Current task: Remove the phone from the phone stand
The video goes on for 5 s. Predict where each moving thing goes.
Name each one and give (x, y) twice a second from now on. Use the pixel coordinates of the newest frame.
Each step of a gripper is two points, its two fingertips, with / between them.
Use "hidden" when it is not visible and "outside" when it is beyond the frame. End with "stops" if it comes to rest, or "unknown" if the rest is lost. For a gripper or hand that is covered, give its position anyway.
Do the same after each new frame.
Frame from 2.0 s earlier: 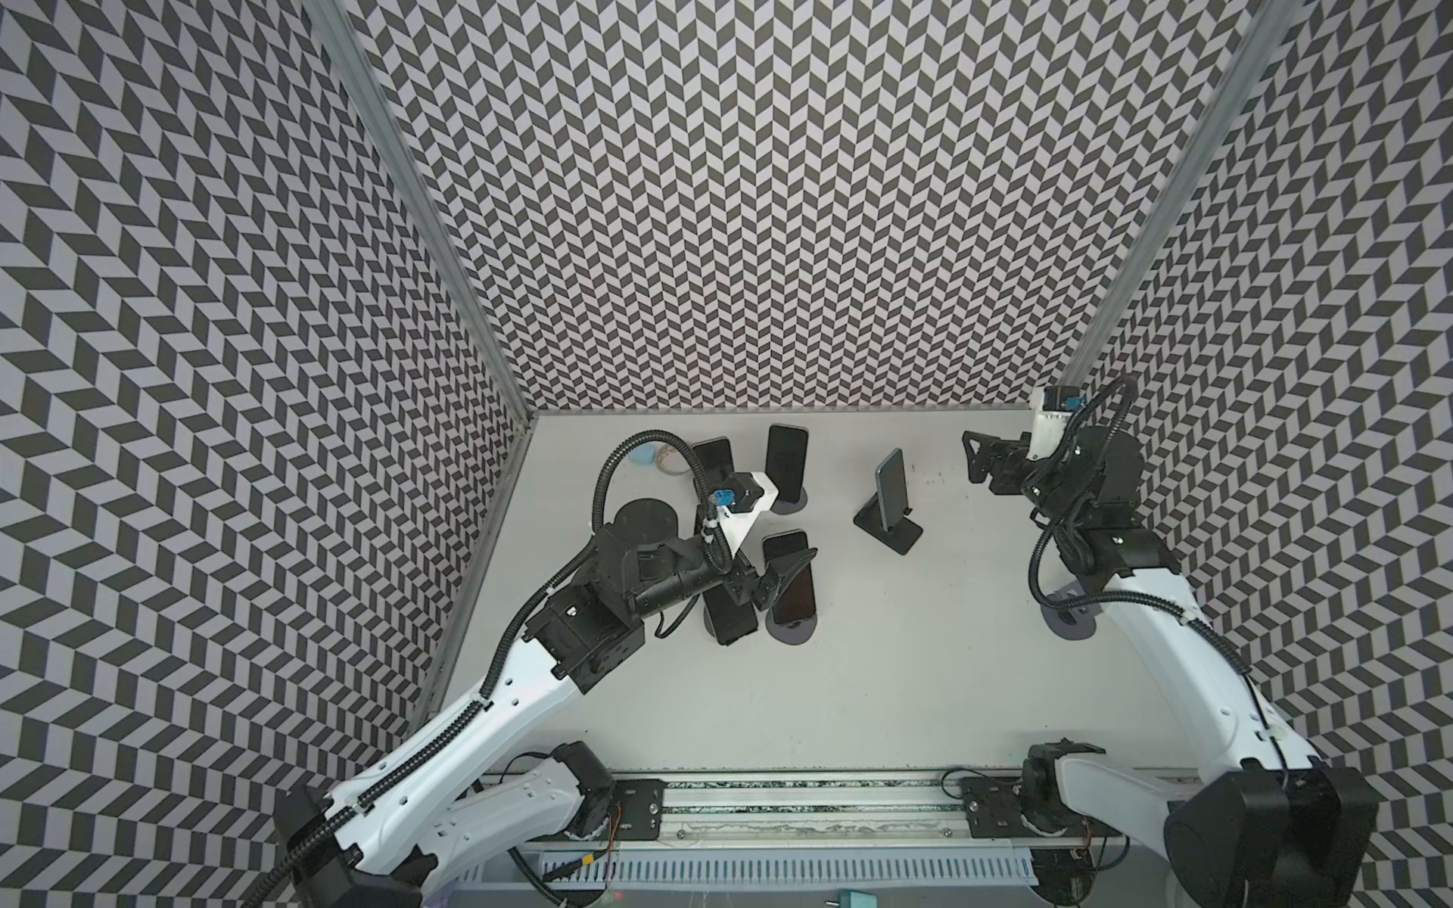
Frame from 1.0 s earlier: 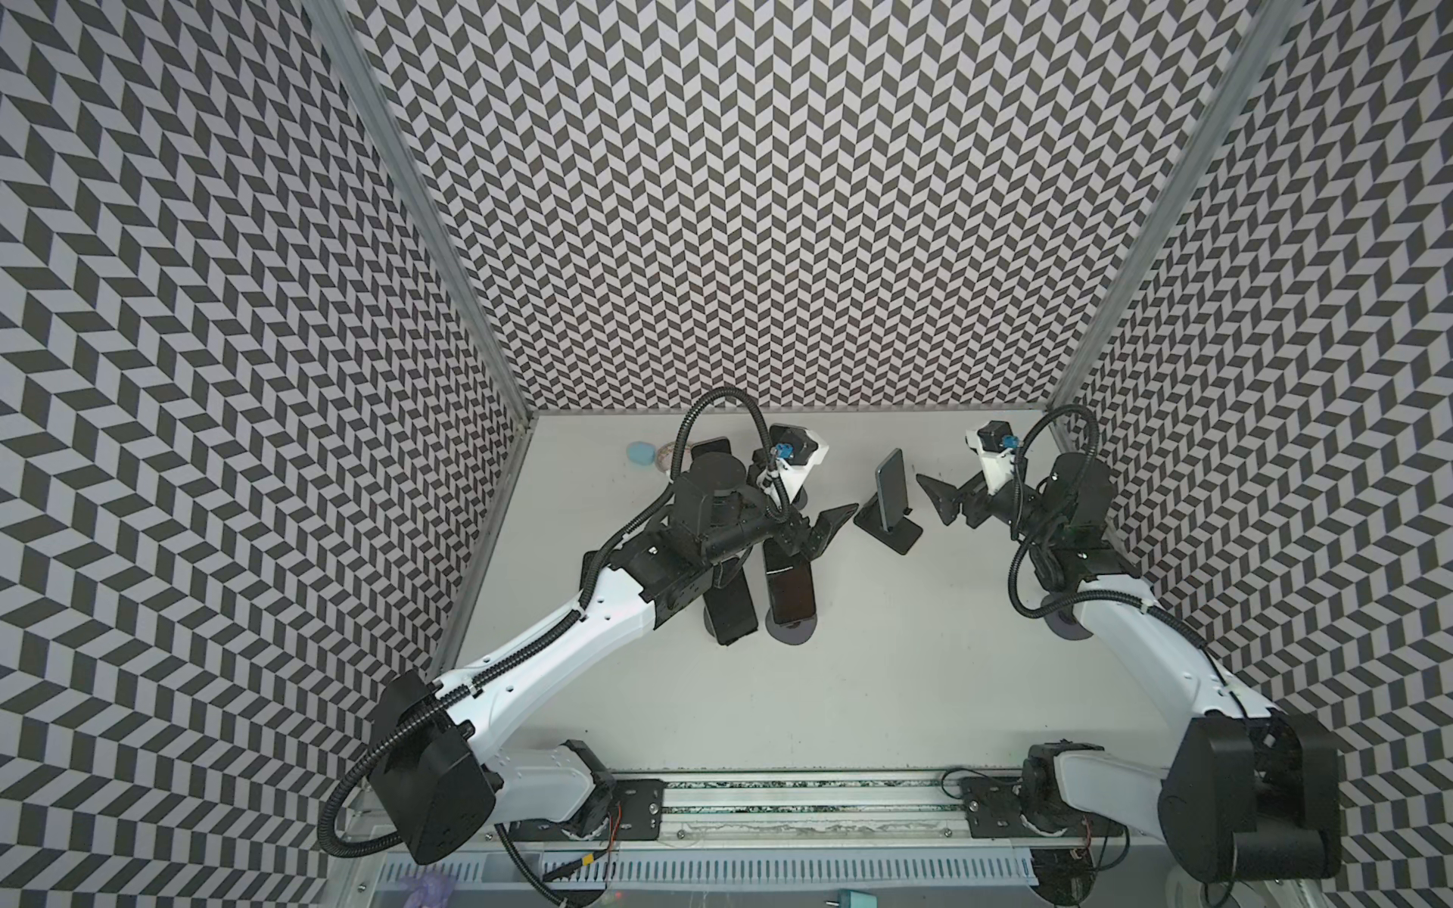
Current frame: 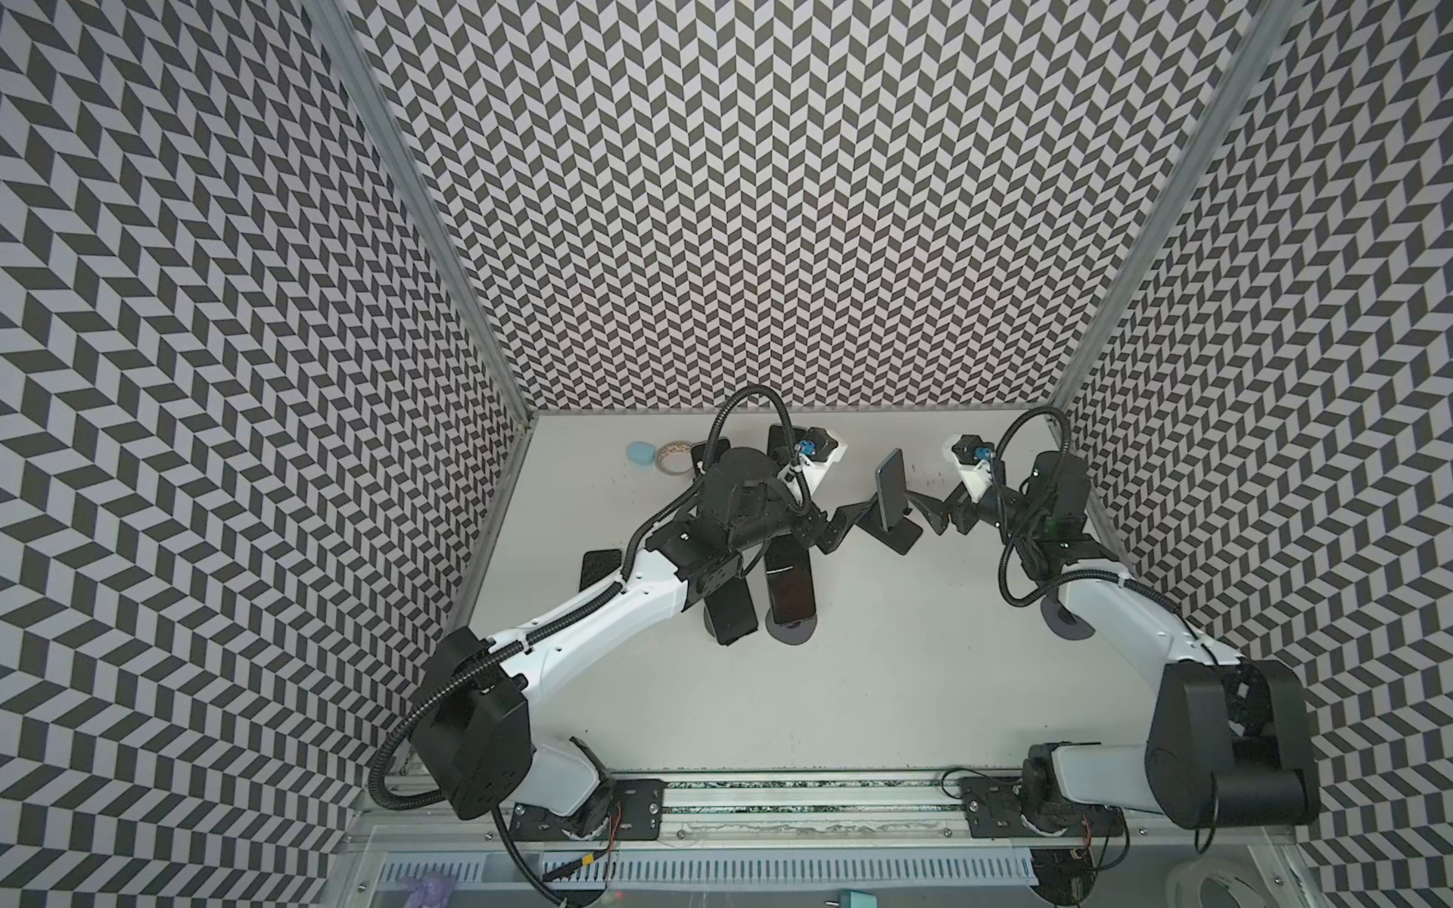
right gripper: (908, 490)/(935, 531) (906, 494)/(933, 534) (905, 497)/(930, 536) (900, 497)/(922, 536) (889, 491)/(906, 532) (880, 487)/(894, 527) (871, 484)/(887, 523) (869, 480)/(885, 516) (870, 479)/(885, 509) stops

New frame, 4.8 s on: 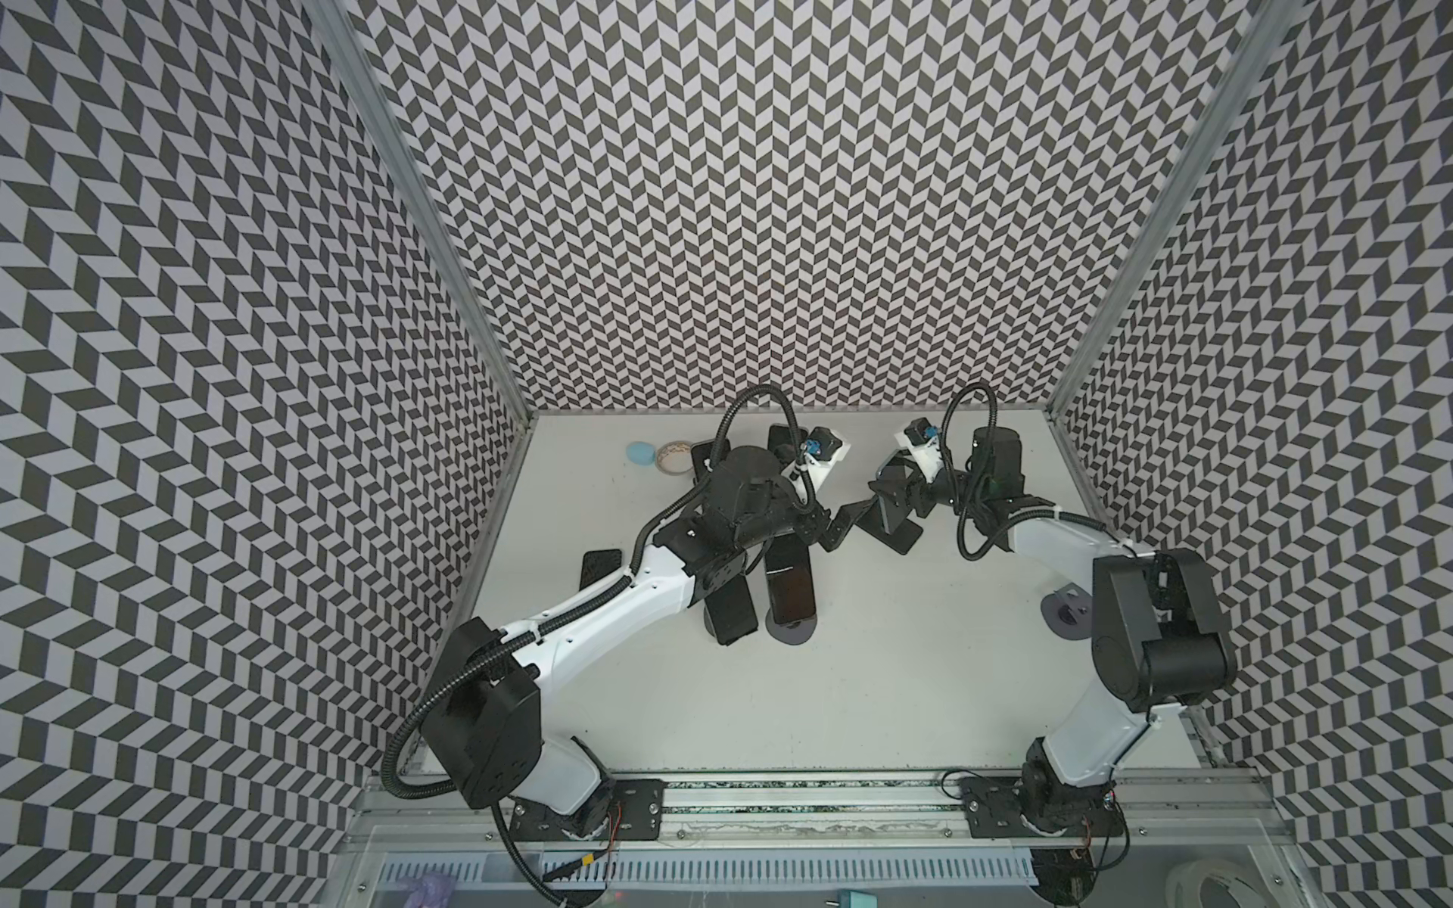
black phone with grey back: (894, 490) (900, 488) (905, 487) (915, 496) (929, 513) (940, 555) (946, 579) (947, 589) (944, 605) stops
left gripper: (874, 499)/(863, 511) (875, 496)/(864, 508) (876, 495)/(865, 508) (879, 510)/(867, 520) (885, 533)/(872, 545) (895, 579)/(879, 585) (893, 617)/(879, 623) (880, 637)/(866, 642) (871, 644)/(858, 647) stops
right gripper: (874, 479)/(888, 504) (879, 475)/(893, 501) (885, 472)/(898, 499) (895, 479)/(908, 505) (908, 493)/(922, 520) (920, 530)/(939, 558) (927, 549)/(949, 576) (930, 552)/(960, 575) (928, 566)/(961, 587) stops

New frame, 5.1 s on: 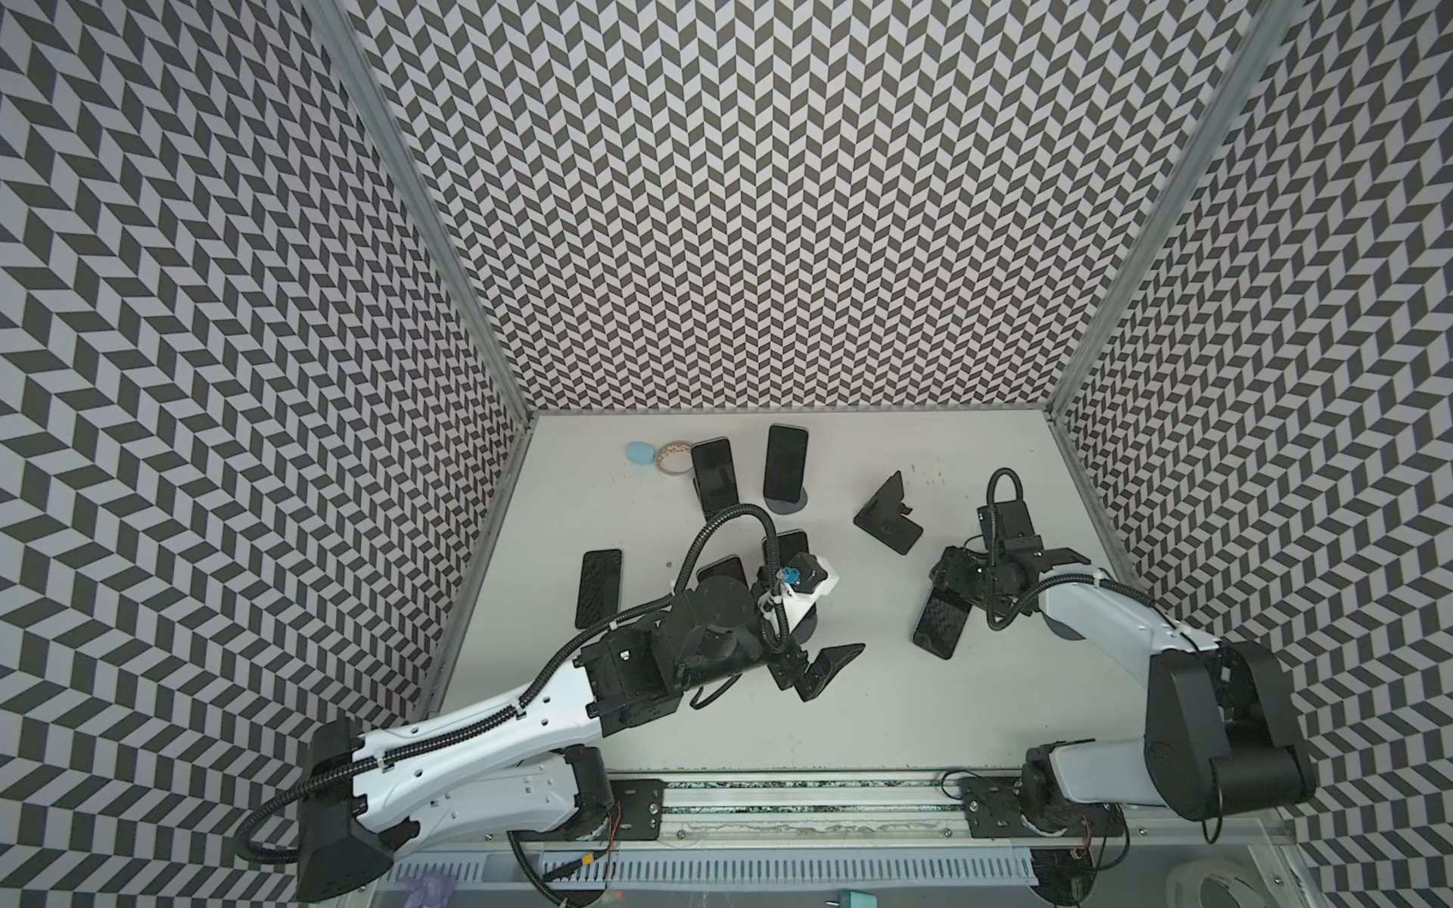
left gripper: (865, 645)/(851, 649) (863, 640)/(849, 645) (856, 631)/(842, 638) (847, 622)/(833, 629) (840, 617)/(827, 624) stops

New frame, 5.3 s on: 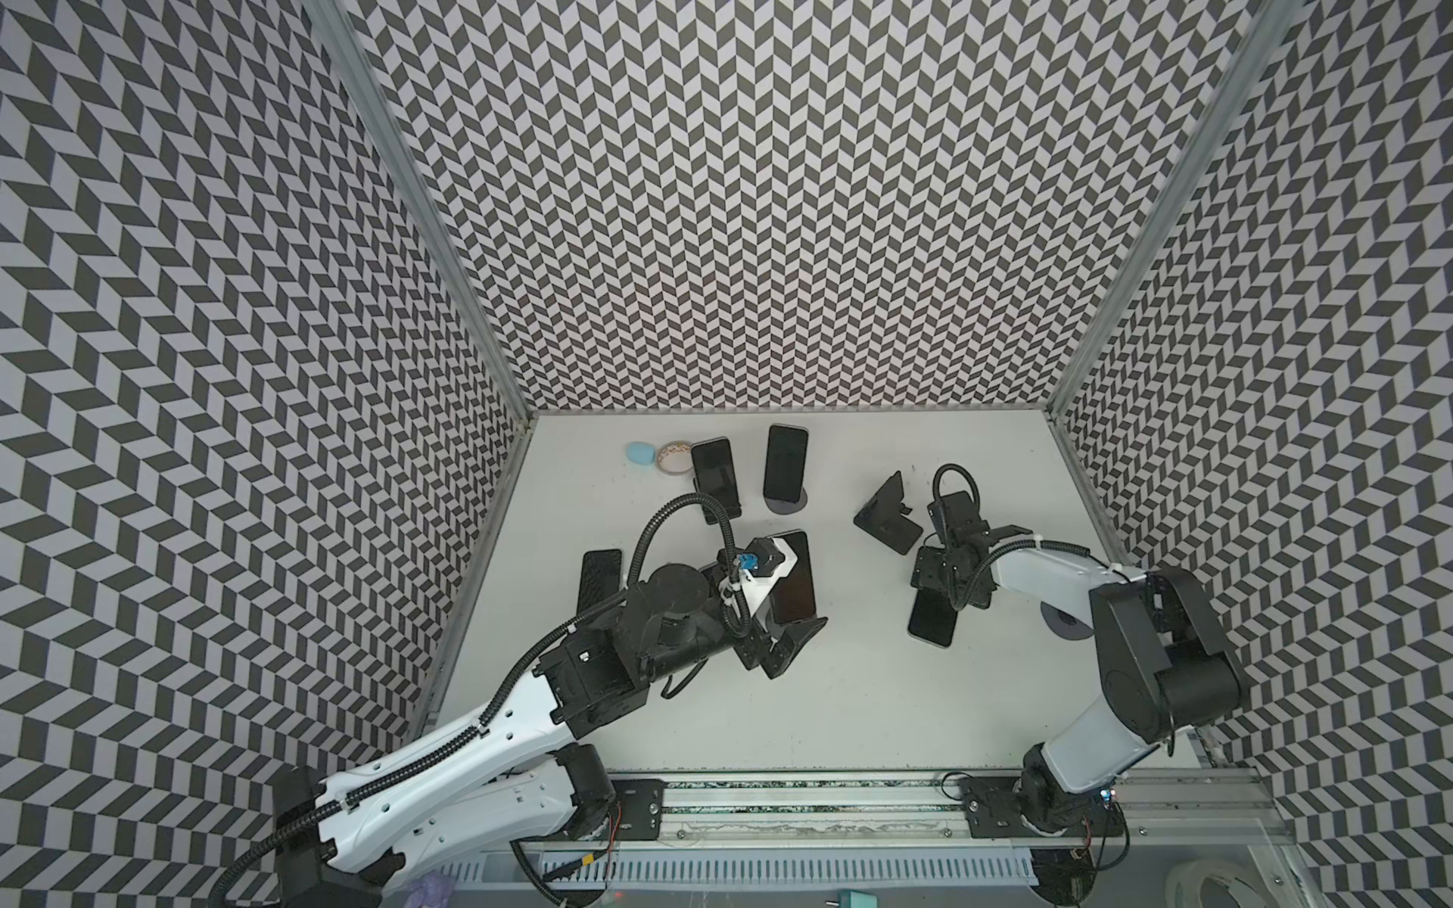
left gripper: (829, 617)/(815, 622) (820, 611)/(806, 617) (803, 589)/(787, 600) (784, 576)/(768, 590) (743, 592)/(733, 610) (719, 605)/(704, 616) (713, 620)/(693, 617) (715, 627)/(696, 617) (720, 621)/(699, 612) (727, 620)/(706, 611) (732, 620)/(710, 611)
right gripper: (913, 581)/(960, 599) (919, 563)/(969, 588) (919, 516)/(947, 545) (907, 478)/(916, 511) (809, 503)/(826, 538) (757, 549)/(782, 587) (758, 582)/(784, 622) (766, 584)/(790, 625) (764, 576)/(793, 616) (761, 570)/(798, 609) (759, 570)/(803, 605)

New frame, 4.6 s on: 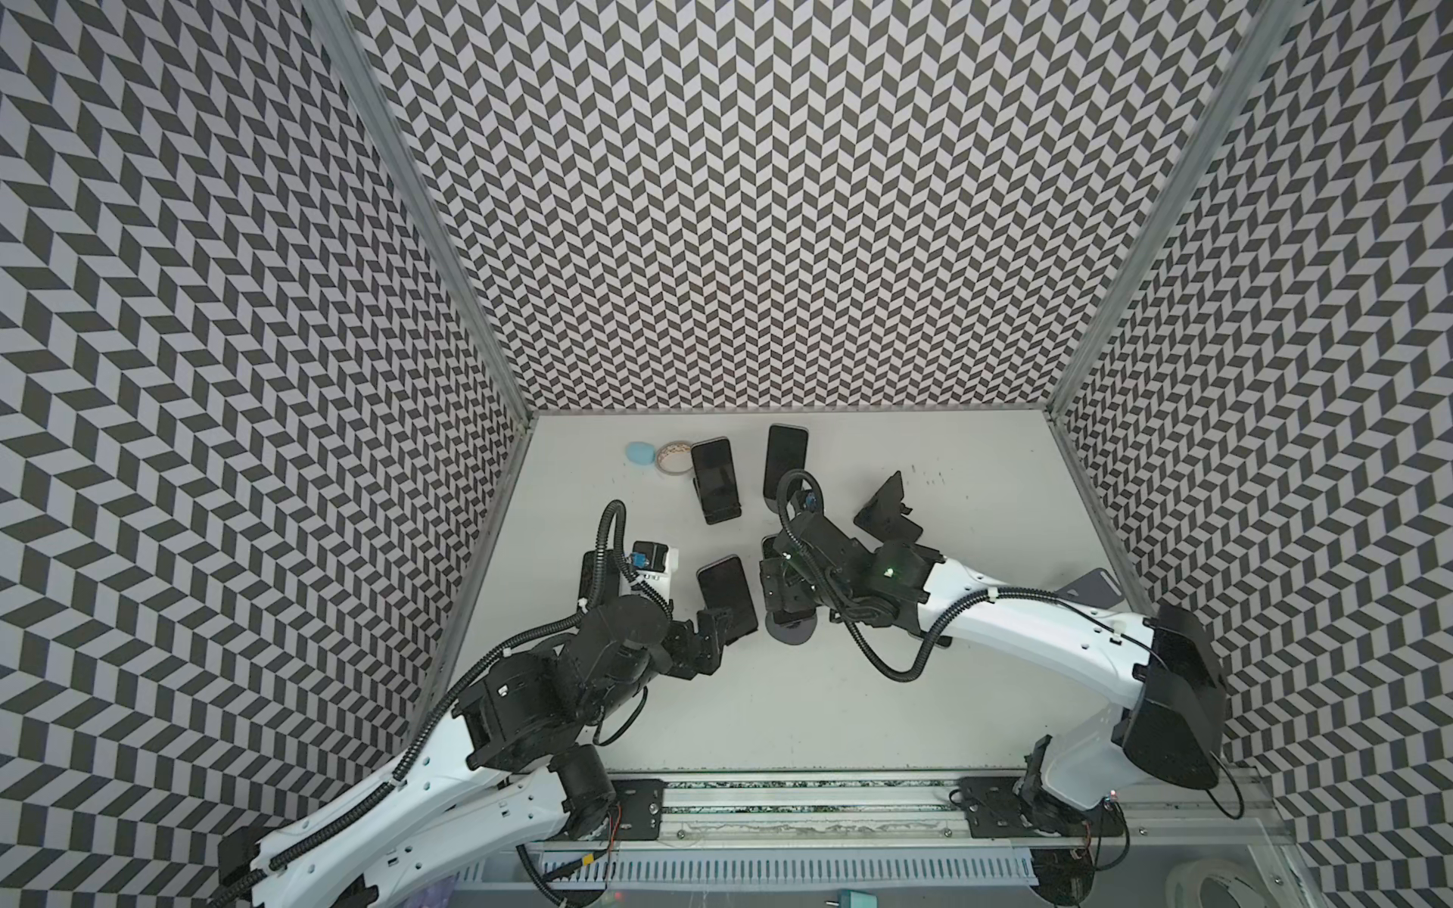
right gripper: (761, 570)/(799, 608) (758, 570)/(804, 604) (754, 570)/(808, 597) (754, 567)/(813, 588) (752, 567)/(816, 584) (751, 567)/(818, 579) (755, 569)/(818, 575) (761, 572)/(814, 571) stops

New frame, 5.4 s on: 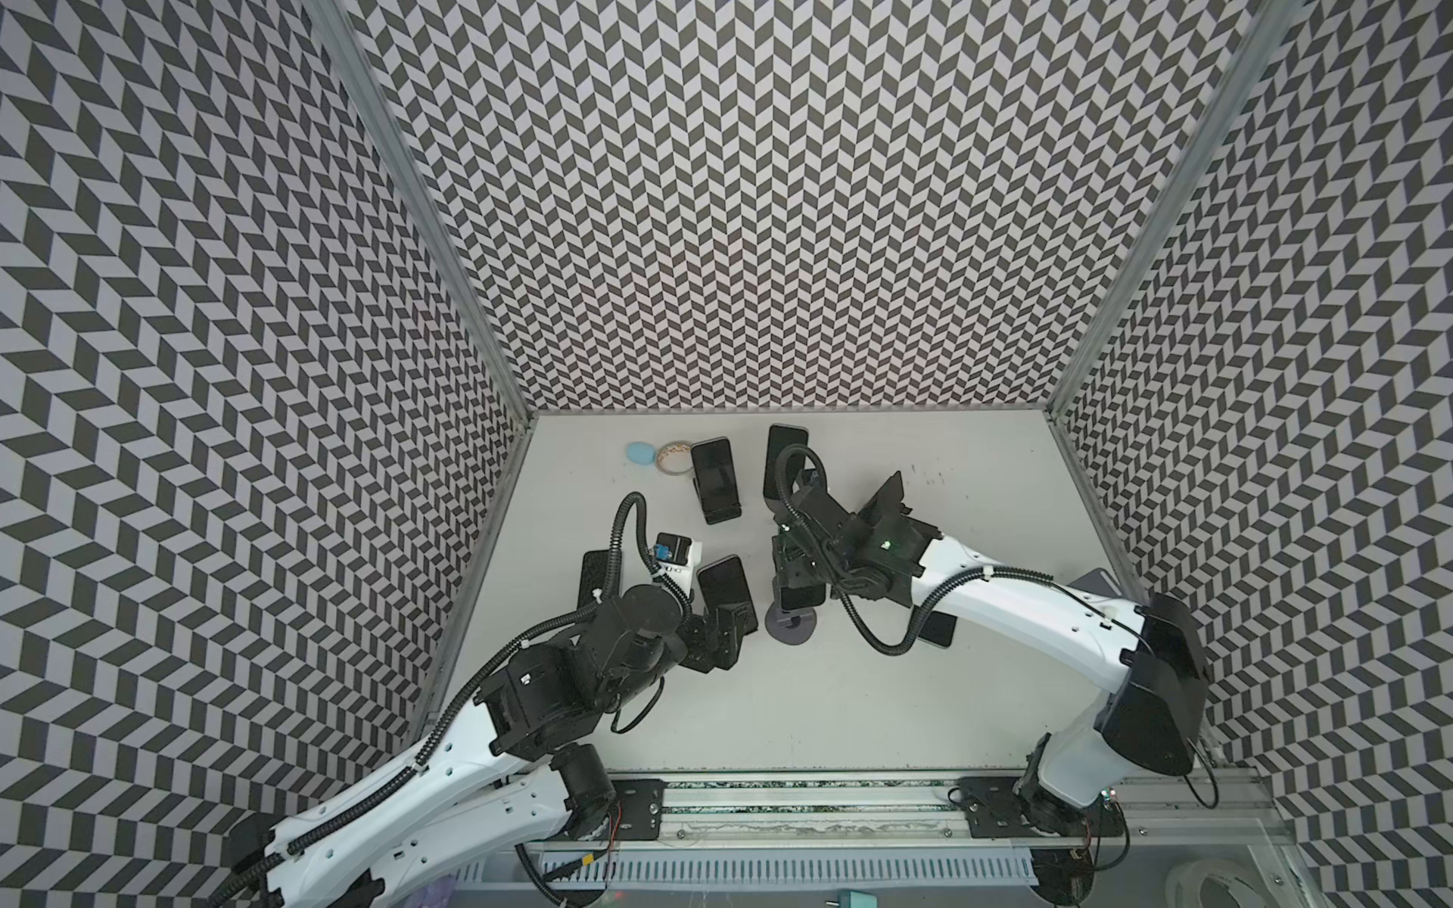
dark phone with reddish screen: (799, 563) (845, 575) (867, 596) (877, 621) (876, 632) stops
left gripper: (751, 613)/(731, 606) (775, 611)/(757, 606) (797, 610)/(779, 606) (817, 609)/(799, 606) (814, 600)/(796, 598) (805, 597)/(787, 595) (798, 594)/(779, 592) (793, 592)/(772, 590) (788, 590)/(768, 588) stops
right gripper: (774, 561)/(824, 558) (820, 573)/(870, 572) (842, 590)/(892, 590) (852, 610)/(902, 610) (851, 619)/(901, 619) (843, 620)/(893, 620) stops

